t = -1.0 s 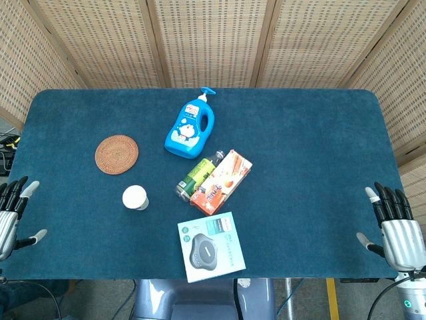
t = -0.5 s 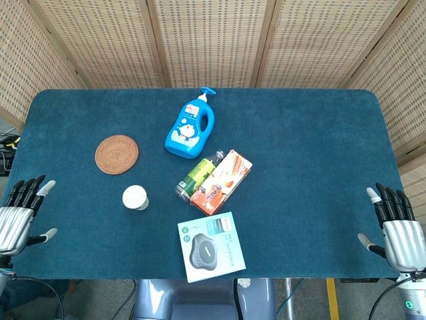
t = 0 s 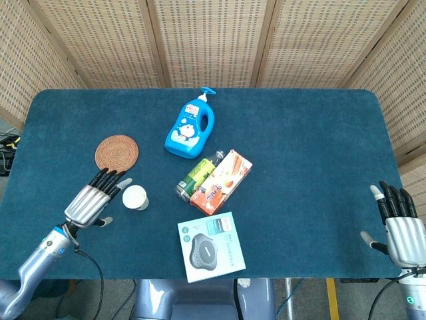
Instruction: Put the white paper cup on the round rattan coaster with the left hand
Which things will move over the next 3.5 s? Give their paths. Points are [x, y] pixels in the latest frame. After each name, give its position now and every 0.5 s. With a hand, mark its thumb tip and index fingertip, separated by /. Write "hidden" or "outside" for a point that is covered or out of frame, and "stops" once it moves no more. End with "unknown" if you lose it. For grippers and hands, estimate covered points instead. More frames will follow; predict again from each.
white paper cup: [135, 198] [135, 198] [132, 193] [106, 159] [102, 147] [111, 147] stops
left robot hand: [111, 219]/[130, 180] [129, 211]/[150, 175] [128, 205]/[142, 177] [104, 173]/[113, 141] [103, 157]/[104, 130] [111, 158]/[115, 130] [107, 158]/[110, 121] [98, 151]/[99, 109]

